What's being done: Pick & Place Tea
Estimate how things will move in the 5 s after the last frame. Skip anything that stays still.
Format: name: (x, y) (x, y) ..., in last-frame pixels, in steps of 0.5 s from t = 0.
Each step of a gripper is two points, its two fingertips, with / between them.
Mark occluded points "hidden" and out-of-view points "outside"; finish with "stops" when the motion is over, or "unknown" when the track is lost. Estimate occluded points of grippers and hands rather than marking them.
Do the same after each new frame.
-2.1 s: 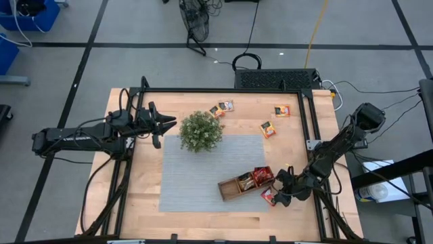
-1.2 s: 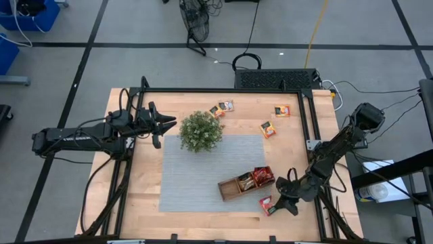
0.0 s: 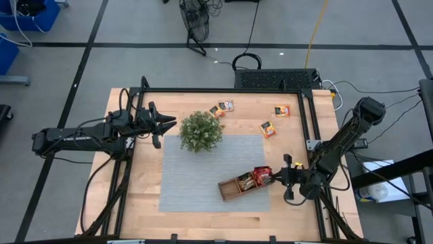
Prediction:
robot's right gripper: (269, 178)/(269, 178) (268, 178)/(268, 178) (269, 182)/(269, 181) (269, 185)/(268, 184) (267, 182)/(267, 181) (267, 182)/(267, 179) (268, 184)/(267, 177) (269, 188)/(267, 182) (264, 188)/(264, 188) (260, 184)/(260, 184) (264, 181)/(264, 181)

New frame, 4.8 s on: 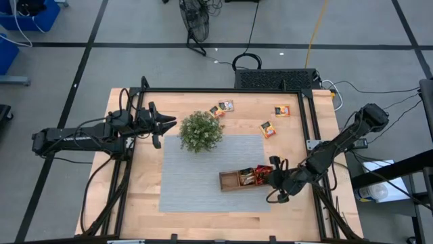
robot's right gripper: (262, 183)/(262, 183) (264, 181)/(264, 181) (263, 182)/(263, 182) (264, 165)/(264, 165) (266, 143)/(266, 143) (266, 130)/(266, 130) (244, 104)/(244, 104) (226, 100)/(228, 94) (227, 104)/(230, 96) (228, 110)/(231, 102) (239, 119)/(242, 112)

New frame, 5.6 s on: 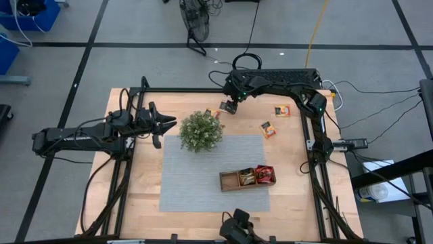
tan tea packet: (226, 107) (226, 107) (228, 108) (225, 107) (225, 107) (227, 106) (228, 106) (229, 110) (231, 121) (233, 135) (239, 158)
robot's right gripper: (227, 105)/(231, 98) (228, 108)/(231, 101) (237, 118)/(240, 111) (229, 112)/(233, 105) (224, 107)/(228, 100) (229, 112)/(234, 105) (230, 113)/(234, 106) (231, 111)/(233, 108) (238, 116)/(238, 115) (249, 145)/(249, 145) (250, 182)/(250, 182)

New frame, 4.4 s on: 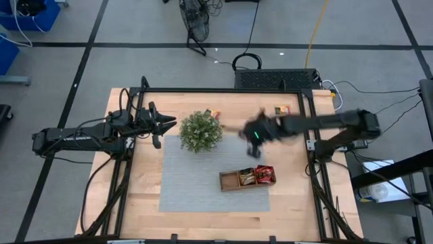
tan tea packet: (232, 130) (238, 153) (244, 176) (244, 181) (244, 181) (244, 180) stops
robot's right gripper: (248, 137)/(248, 137) (249, 175)/(249, 175) (247, 187)/(247, 187) (245, 181)/(245, 180) (244, 181)/(245, 180) (244, 180)/(244, 179) (244, 182)/(244, 180) (243, 184)/(243, 178) (245, 185)/(245, 179) (248, 191)/(247, 184) (241, 182)/(241, 181)

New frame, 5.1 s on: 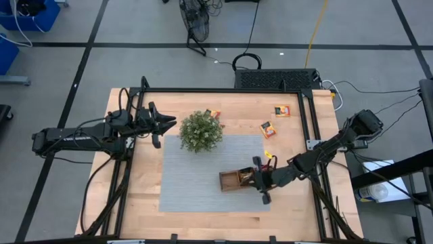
yellow tea packet: (268, 129) (268, 129) (268, 129) (268, 129) (268, 129) (268, 129) (267, 131) (265, 133) (250, 135) (239, 156) (228, 171)
robot's right gripper: (241, 183)/(241, 183) (244, 179)/(244, 179) (247, 183)/(247, 183) (251, 184)/(251, 184) (267, 132)/(268, 130) (268, 126)/(273, 123) (263, 131)/(268, 129) (266, 131)/(267, 130) (254, 124)/(254, 124) (241, 153)/(241, 153) (231, 167)/(231, 167)

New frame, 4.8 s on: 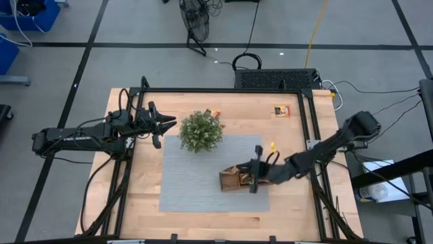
yellow tea packet: (231, 170) (222, 174) (225, 175) (227, 176) (229, 177) stops
robot's right gripper: (236, 166)/(236, 166) (225, 171)/(225, 171) (229, 171)/(229, 171) (229, 175)/(229, 175) (228, 176)/(229, 174) (227, 179)/(228, 173) (234, 170)/(235, 165) (230, 177)/(230, 172) (231, 177)/(231, 172) (231, 178)/(231, 174) (230, 182)/(229, 178)

